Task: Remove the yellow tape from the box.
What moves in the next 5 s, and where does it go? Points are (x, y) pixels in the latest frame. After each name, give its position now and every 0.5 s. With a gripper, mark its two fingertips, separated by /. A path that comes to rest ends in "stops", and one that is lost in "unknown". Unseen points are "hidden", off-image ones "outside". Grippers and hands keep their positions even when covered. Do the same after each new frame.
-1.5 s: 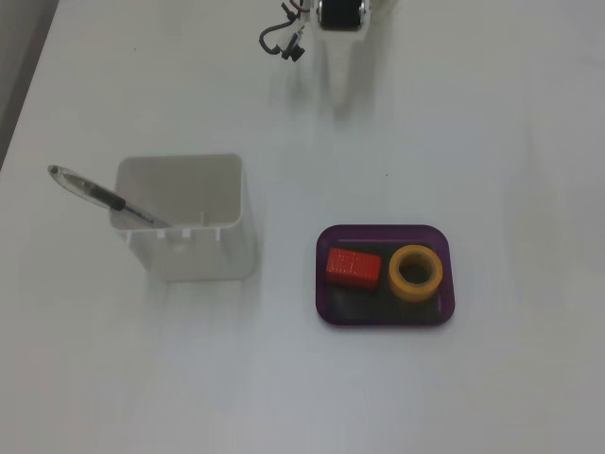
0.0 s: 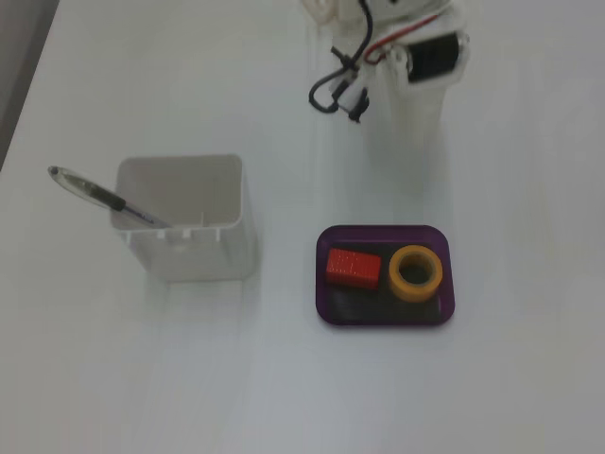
yellow tape roll: (415, 273) (415, 273) (416, 273) (422, 266) (449, 217) (393, 150) (351, 139) (344, 151) stops
gripper: (410, 146)/(421, 158) (421, 217)/(432, 232) (421, 239)/(432, 254) (420, 246)/(422, 249) (439, 209)/(439, 210) (372, 150)/(372, 151) (351, 131)/(351, 131) (343, 137)/(343, 137) (347, 108)/(350, 121) (345, 71)/(347, 78) (344, 103)/(346, 108)

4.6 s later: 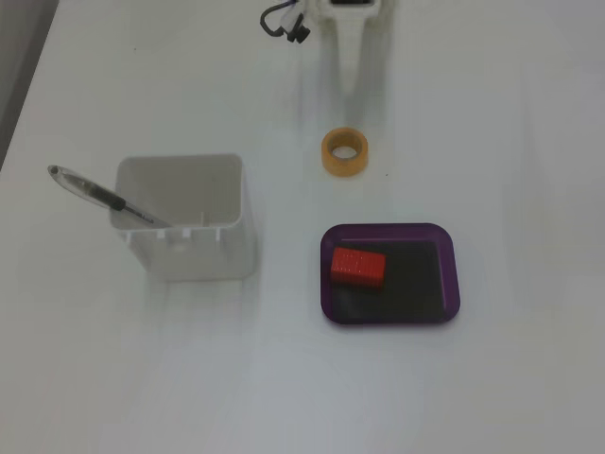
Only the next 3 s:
gripper: (345, 80)/(347, 86) (344, 103)/(346, 109) (344, 98)/(344, 98) stops

